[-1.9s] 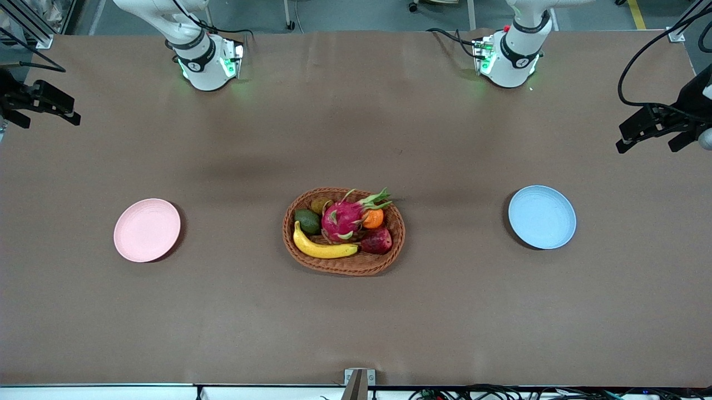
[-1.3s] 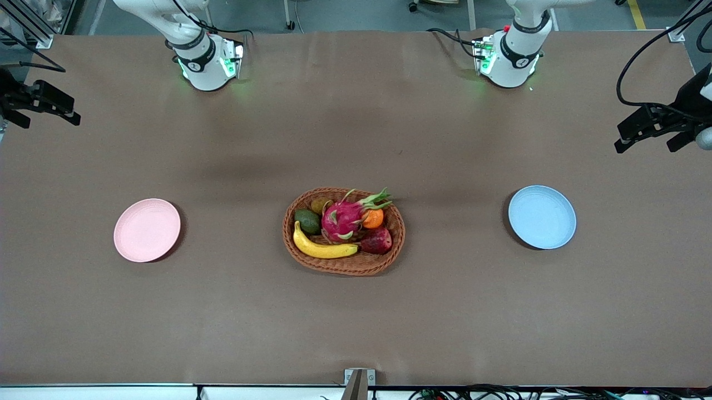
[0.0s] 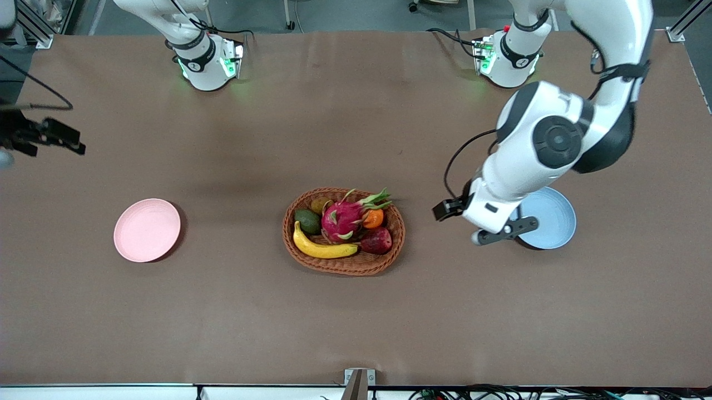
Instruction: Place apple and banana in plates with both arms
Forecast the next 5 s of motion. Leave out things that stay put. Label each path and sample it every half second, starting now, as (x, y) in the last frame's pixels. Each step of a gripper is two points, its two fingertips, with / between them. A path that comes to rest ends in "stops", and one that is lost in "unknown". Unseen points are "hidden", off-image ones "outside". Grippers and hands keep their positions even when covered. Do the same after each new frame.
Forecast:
yellow banana: (323, 247) (323, 247) (323, 247) (323, 247) (323, 247) (323, 247) (323, 247) (324, 247) (326, 249) (319, 252) (266, 253)
dark red apple: (376, 241) (376, 241) (376, 241) (376, 241) (377, 243) (378, 245) (397, 245) (482, 235) (546, 224) (553, 219) (547, 217)
robot's left gripper: (440, 218)/(475, 208) (381, 241)/(410, 229) (367, 249)/(395, 237) (363, 251)/(389, 238) (363, 248)/(387, 237) (363, 250)/(385, 239) (372, 243)/(396, 232) (464, 238)/(491, 227) (535, 219)/(561, 211) (545, 218)/(569, 212) (534, 216)/(556, 211)
robot's right gripper: (38, 152)/(82, 150) (91, 180)/(130, 184) (198, 203)/(231, 212) (253, 214)/(284, 224) (273, 221)/(303, 231) (285, 225)/(309, 234) (288, 226)/(309, 233) (294, 225)/(310, 230) (300, 228)/(305, 229) (299, 228)/(303, 230) (239, 232)/(243, 233)

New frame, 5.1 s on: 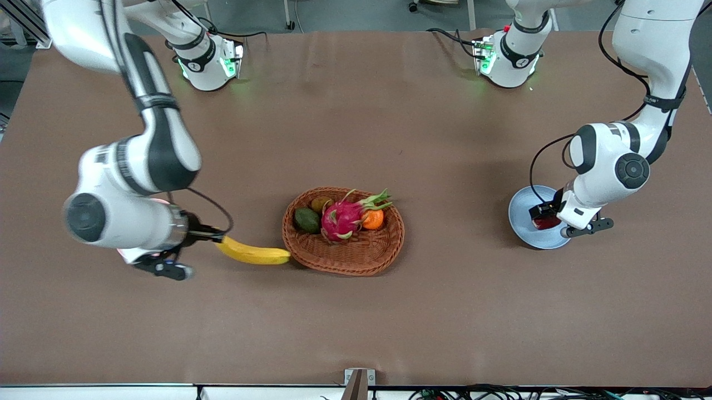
yellow banana: (253, 253) (176, 242) (144, 228) (142, 222) (145, 219) stops
robot's left gripper: (534, 216)/(556, 211) (534, 218)/(561, 211) (566, 206)/(599, 198) (623, 175)/(666, 165) (634, 163)/(681, 159) (633, 161)/(680, 157) (634, 161)/(681, 157) (635, 159)/(684, 158) stops
robot's right gripper: (218, 233)/(222, 234) (131, 234)/(135, 234) (101, 220)/(105, 219) (107, 216)/(111, 215) (105, 217)/(115, 215) (85, 229)/(112, 223) (71, 220)/(106, 218) (52, 197)/(90, 198) (53, 197)/(92, 199) (50, 184)/(92, 185) (37, 153)/(80, 154)

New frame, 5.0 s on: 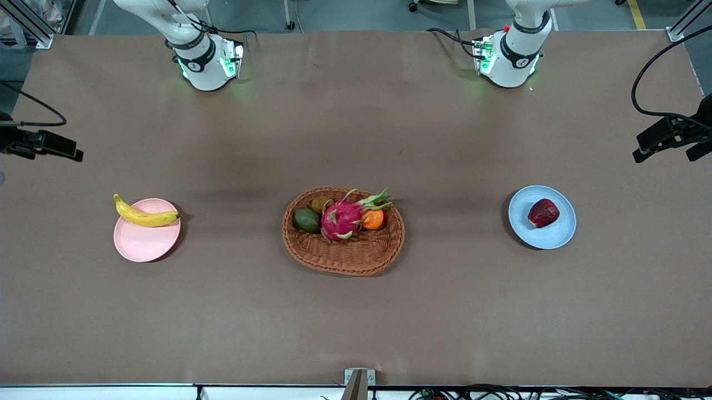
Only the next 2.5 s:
robot's right gripper: (37, 155)/(80, 157) (32, 131)/(77, 132) (22, 115)/(67, 117) (19, 114)/(64, 116) stops

